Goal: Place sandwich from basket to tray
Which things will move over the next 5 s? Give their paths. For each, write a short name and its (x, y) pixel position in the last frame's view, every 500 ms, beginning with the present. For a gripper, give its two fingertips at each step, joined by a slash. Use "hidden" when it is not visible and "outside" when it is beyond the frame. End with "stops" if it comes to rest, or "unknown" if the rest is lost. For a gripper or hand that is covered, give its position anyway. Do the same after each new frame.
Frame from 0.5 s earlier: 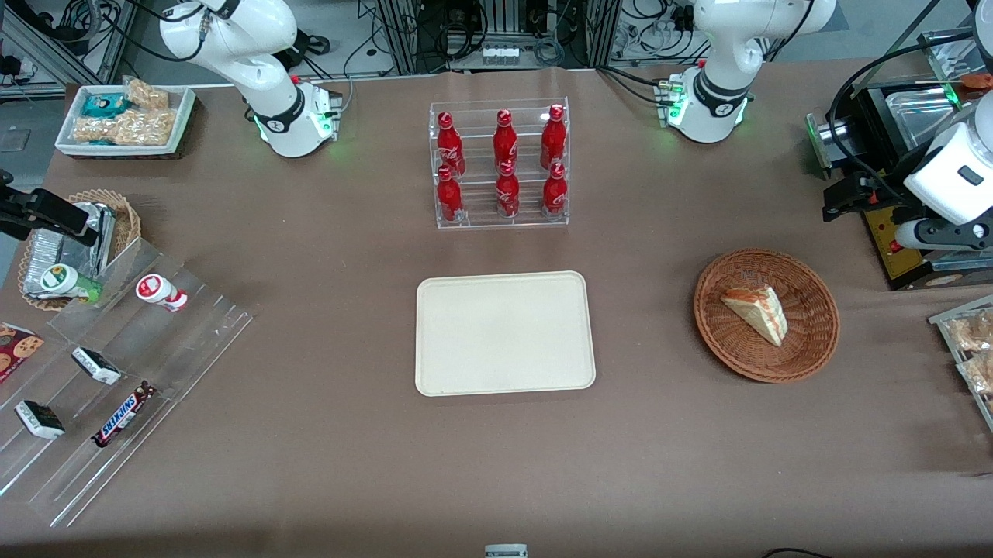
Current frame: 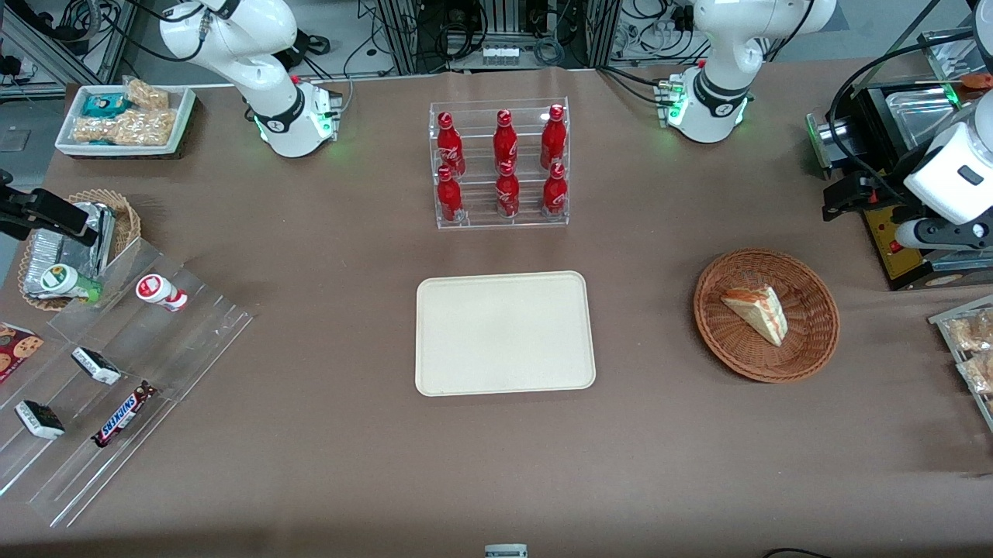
triangular sandwich: (757, 313) (757, 313) (757, 313) (757, 313) (757, 313) (757, 313) (756, 313) (727, 313) (639, 319) (571, 325) (524, 329)
gripper: (827, 215)/(892, 216) (825, 210)/(889, 209) (814, 221)/(875, 219) (779, 256)/(832, 254) (762, 286)/(807, 274) (757, 315)/(786, 286) (760, 323)/(775, 294) (758, 314)/(764, 302) (668, 316)/(674, 310) (548, 321)/(554, 318) (505, 326)/(511, 325)

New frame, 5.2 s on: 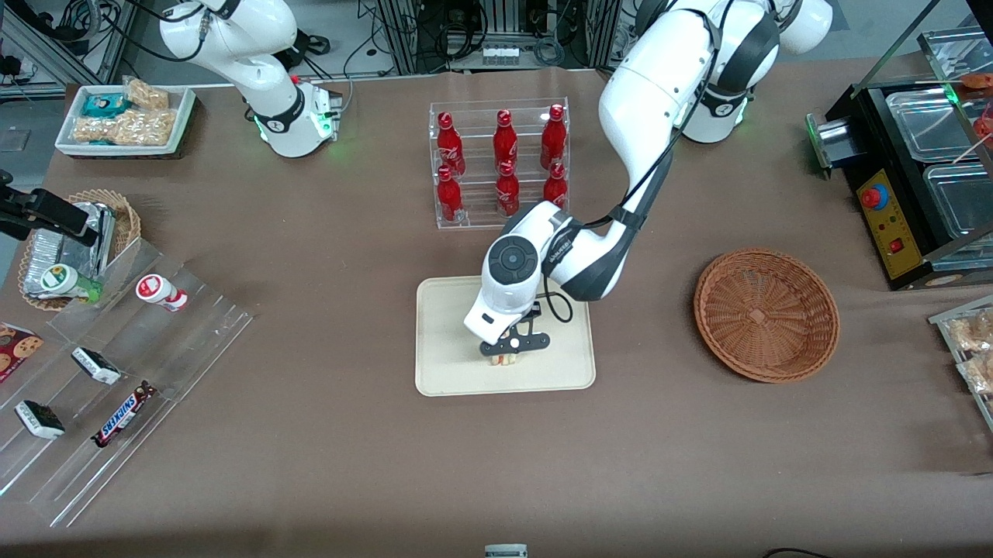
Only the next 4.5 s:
gripper: (503, 325)/(509, 324) (488, 328)/(514, 324) (500, 303)/(549, 292) (615, 304)/(664, 291) (719, 291)/(771, 282) (792, 263)/(847, 257) (803, 241)/(863, 243) (814, 229)/(877, 233) (824, 233)/(890, 236) (815, 232)/(880, 236)

